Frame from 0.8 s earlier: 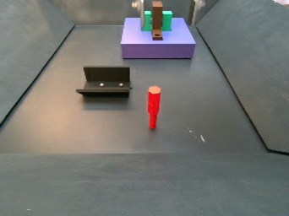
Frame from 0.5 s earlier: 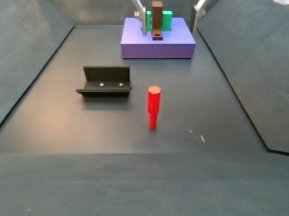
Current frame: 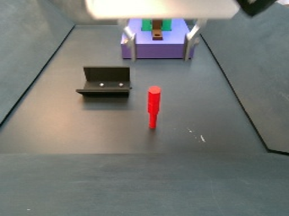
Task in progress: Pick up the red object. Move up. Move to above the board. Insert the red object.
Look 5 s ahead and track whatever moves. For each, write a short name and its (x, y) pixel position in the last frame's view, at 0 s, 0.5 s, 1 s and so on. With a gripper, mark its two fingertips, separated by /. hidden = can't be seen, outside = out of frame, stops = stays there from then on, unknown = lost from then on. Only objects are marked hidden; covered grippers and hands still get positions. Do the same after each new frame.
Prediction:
red hexagonal peg: (154, 106) (154, 106) (154, 106) (154, 106) (150, 105) (146, 101) (147, 92) (147, 84) (148, 77) hidden hidden
gripper: (135, 57)/(182, 58) (119, 81)/(166, 82) (124, 88)/(170, 88) (127, 100)/(169, 101) (137, 100)/(156, 100) (135, 99)/(154, 99) (136, 98)/(155, 98) (135, 94)/(155, 94) (136, 50)/(161, 50) outside outside

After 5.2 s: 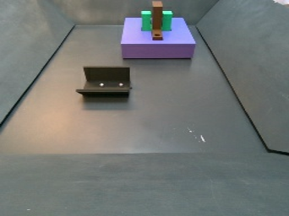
red hexagonal peg: hidden hidden hidden hidden (161, 4) (159, 10) (158, 15) (157, 17) (158, 19) (157, 26) (158, 29)
gripper: outside outside outside outside outside (151, 2)/(164, 1) (151, 8)/(163, 7) (148, 12)/(161, 11) (152, 14)/(164, 13) (149, 22)/(161, 21) (151, 23)/(163, 23)

